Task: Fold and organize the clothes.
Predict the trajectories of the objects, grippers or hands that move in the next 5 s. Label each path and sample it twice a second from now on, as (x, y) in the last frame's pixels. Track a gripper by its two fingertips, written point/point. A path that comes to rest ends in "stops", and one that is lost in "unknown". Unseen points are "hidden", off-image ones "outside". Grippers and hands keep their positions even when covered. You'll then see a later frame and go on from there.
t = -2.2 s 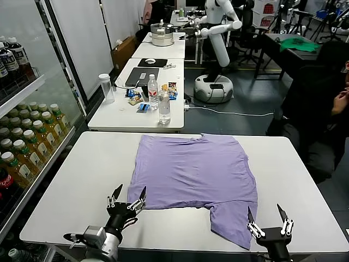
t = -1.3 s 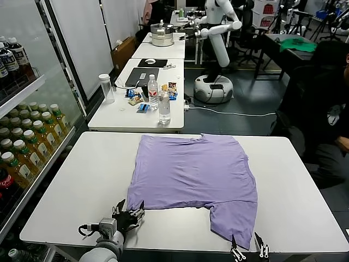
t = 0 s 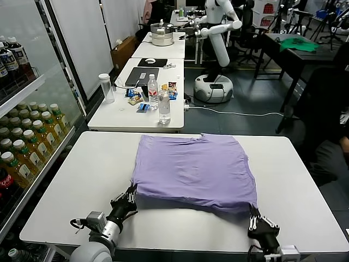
purple T-shirt: (195, 172) (194, 165) (193, 163) (193, 162) (193, 162) (193, 162) (193, 163) (194, 167) (197, 177) (198, 185) (200, 193)
robot's left gripper: (135, 184)/(137, 184) (135, 176)/(136, 176) (138, 171)/(139, 171) (132, 170)/(142, 171) (129, 176)/(148, 177) (132, 177)/(146, 178) (139, 178)/(143, 178) (141, 180)/(142, 180) (139, 199)/(141, 199) (132, 211)/(139, 212) (122, 197)/(141, 198)
robot's right gripper: (252, 193)/(250, 194) (247, 170)/(246, 170) (239, 160)/(238, 160) (245, 161)/(235, 164) (263, 174)/(242, 176) (255, 182)/(240, 182) (249, 184)/(245, 184) (251, 189)/(249, 189) (260, 206)/(258, 206) (269, 205)/(259, 207) (269, 174)/(247, 178)

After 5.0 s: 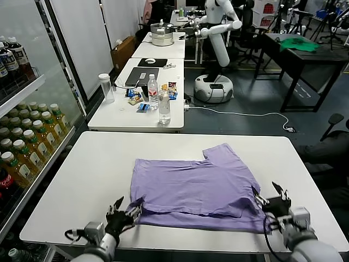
purple T-shirt: (200, 193) (200, 193) (200, 193) (200, 193) (199, 192) (199, 192) (199, 195) (199, 198) (200, 202) stops
robot's left gripper: (122, 197)/(141, 198) (121, 172)/(140, 172) (126, 161)/(144, 161) (132, 160)/(145, 160) (140, 162)/(142, 162) (138, 160)/(139, 160) (139, 164)/(140, 164) (138, 176)/(139, 176) (139, 182)/(143, 182) (129, 182)/(147, 183) (131, 195)/(148, 195)
robot's right gripper: (269, 174)/(247, 178) (252, 152)/(233, 155) (243, 145)/(226, 147) (236, 149)/(223, 150) (229, 151)/(227, 151) (231, 144)/(230, 145) (243, 152)/(241, 152) (253, 168)/(251, 168) (254, 178)/(248, 179) (265, 182)/(246, 184) (270, 186)/(247, 188)

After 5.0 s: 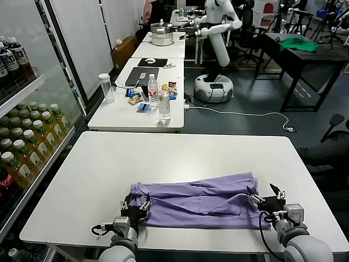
purple T-shirt: (199, 203) (196, 202) (170, 198) (162, 194) (170, 194) (175, 196) (176, 198) (176, 198) (176, 198) (175, 197) (172, 195)
robot's left gripper: (131, 195)/(148, 195) (135, 197)/(140, 197) (107, 180)/(109, 179) (110, 162)/(112, 161) (162, 166)/(163, 166) (189, 171)/(196, 170) (164, 172)/(182, 171) (140, 183)/(162, 185) (141, 192)/(154, 193) (150, 194)/(152, 193) (132, 178)/(133, 177)
robot's right gripper: (270, 186)/(247, 188) (271, 184)/(248, 187) (274, 182)/(250, 184) (276, 182)/(252, 185) (279, 181)/(255, 184) (279, 180)/(255, 183) (278, 179)/(254, 181) (278, 178)/(254, 181) stops

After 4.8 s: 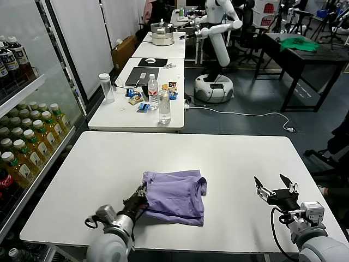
purple T-shirt: (174, 196) (168, 192) (162, 187) (158, 184) (164, 186) (163, 186) (161, 185) (165, 183) (193, 173) (217, 166) (218, 168)
robot's left gripper: (145, 185)/(146, 184) (100, 161)/(101, 160) (133, 158)/(134, 157) (190, 174)/(195, 175) (174, 165)/(192, 169) (115, 165)/(138, 165) (100, 169)/(124, 168) (98, 173)/(122, 172) (103, 174)/(127, 173) (109, 174)/(133, 174) (115, 173)/(139, 174)
robot's right gripper: (279, 176)/(255, 179) (279, 175)/(254, 178) (282, 175)/(256, 177) (286, 171)/(260, 173) (265, 169)/(241, 172) (217, 181)/(197, 182) (194, 179)/(176, 177) (191, 174)/(184, 172) (217, 159)/(216, 159) (244, 147)/(237, 148) (270, 150)/(249, 153)

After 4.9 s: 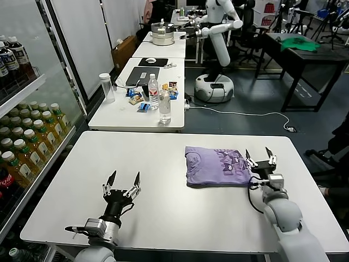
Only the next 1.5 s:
robot's left gripper: (114, 173)/(138, 174) (119, 173)/(142, 174) (122, 171)/(146, 173) (124, 171)/(148, 174)
robot's right gripper: (264, 148)/(246, 150) (286, 164)/(262, 166) (303, 171)/(276, 172) (309, 169)/(281, 169)

